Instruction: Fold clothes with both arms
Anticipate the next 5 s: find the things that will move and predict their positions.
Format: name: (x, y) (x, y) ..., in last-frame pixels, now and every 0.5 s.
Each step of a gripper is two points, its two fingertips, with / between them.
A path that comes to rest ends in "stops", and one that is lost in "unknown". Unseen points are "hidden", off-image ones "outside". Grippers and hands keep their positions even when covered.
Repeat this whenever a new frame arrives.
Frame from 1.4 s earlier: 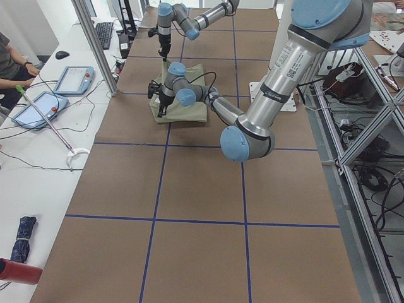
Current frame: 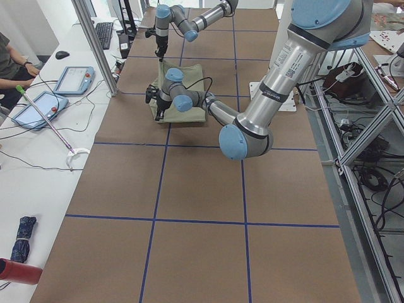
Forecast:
olive green garment: (179, 93) (179, 94) (179, 96) (179, 97) (179, 97) (180, 96) (187, 91) (195, 87) (202, 82) (207, 80) (211, 79)
robot's left gripper: (157, 120)/(157, 120) (157, 121)/(157, 118) (157, 121)/(158, 109) (159, 116)/(160, 104) (160, 113)/(161, 101) (160, 113)/(161, 101) (161, 113)/(161, 100) (162, 109)/(163, 97) (164, 107)/(164, 94) (168, 106)/(168, 93) (195, 102)/(194, 90)
robot's right gripper: (162, 62)/(162, 62) (162, 64)/(164, 62) (166, 65)/(171, 59) (189, 66)/(192, 60) (198, 71)/(200, 64) (199, 71)/(200, 66) (199, 69)/(200, 69) (209, 63)/(209, 63) (235, 59)/(235, 59) (251, 60)/(251, 58) (232, 55)/(232, 50)

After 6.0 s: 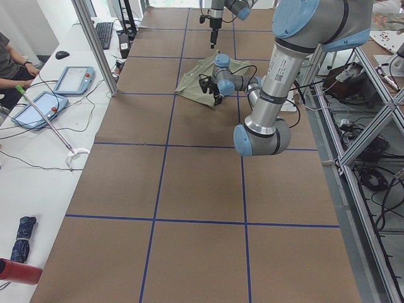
olive green garment: (211, 79) (210, 79) (209, 80) (208, 80) (198, 88) (188, 96) (183, 97) (178, 97) stops
robot's left gripper: (216, 105)/(211, 95) (215, 108)/(211, 99) (214, 103)/(213, 100) (204, 101)/(203, 101) (178, 109)/(178, 108) (155, 107)/(154, 107) (143, 95)/(143, 94) (140, 97)/(140, 91) (141, 99)/(142, 87) (156, 105)/(159, 92) (170, 100)/(172, 86)
robot's right gripper: (212, 49)/(215, 45) (212, 49)/(214, 45) (212, 49)/(214, 45) (212, 48)/(214, 45) (211, 48)/(213, 44) (210, 47)/(212, 44) (209, 47)/(211, 43) (208, 47)/(211, 43) (204, 53)/(207, 49) (199, 62)/(201, 56) (198, 76)/(199, 69)

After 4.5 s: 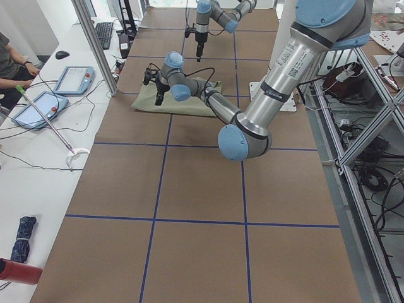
robot's left gripper: (157, 105)/(160, 92) (170, 100)/(172, 86) (172, 101)/(174, 87) (174, 102)/(176, 89) stops
robot's right gripper: (199, 63)/(201, 57) (198, 77)/(199, 69) (207, 85)/(207, 76) (208, 88)/(208, 78) (211, 89)/(210, 79) (213, 88)/(212, 78) (216, 83)/(215, 73) (217, 75)/(216, 66) (211, 78)/(209, 68) (208, 85)/(205, 75) (210, 86)/(207, 77)

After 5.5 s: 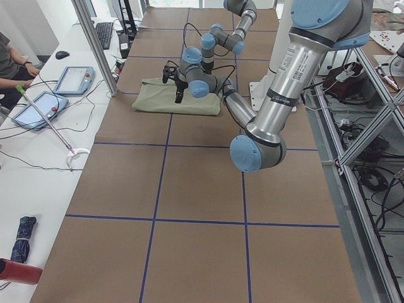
robot's left gripper: (177, 103)/(179, 89) (178, 102)/(180, 88) (179, 100)/(181, 87) (179, 98)/(181, 84) (180, 92)/(182, 78) (180, 89)/(183, 75) stops
robot's right gripper: (209, 84)/(207, 74) (209, 76)/(206, 67) (203, 71)/(201, 62) (192, 77)/(190, 67) (180, 82)/(179, 73) stops

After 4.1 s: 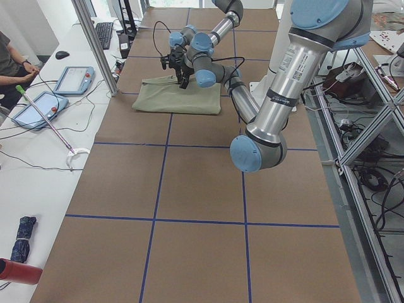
robot's right gripper: (180, 84)/(178, 75) (180, 84)/(178, 75) (179, 82)/(177, 73) (180, 81)/(177, 72) (177, 77)/(175, 68) (175, 74)/(172, 65) (166, 75)/(164, 66) (157, 79)/(155, 70) (155, 83)/(153, 73) stops

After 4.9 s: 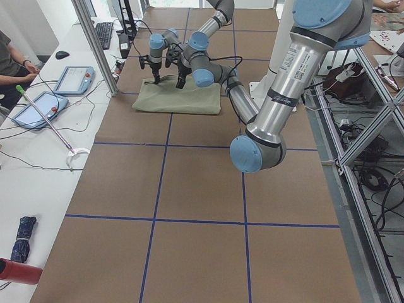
robot's left gripper: (178, 88)/(180, 73) (177, 87)/(180, 72) (177, 87)/(180, 72) (178, 89)/(180, 74) (191, 97)/(190, 82) (212, 100)/(208, 88) (213, 108)/(208, 96) (215, 113)/(210, 101) (217, 115)/(212, 104) (216, 115)/(212, 106) (215, 113)/(213, 108)
robot's right gripper: (157, 84)/(154, 74) (156, 82)/(154, 72) (153, 75)/(151, 65) (153, 72)/(150, 63) (166, 65)/(164, 57) (180, 63)/(178, 55) (184, 65)/(182, 57) stops

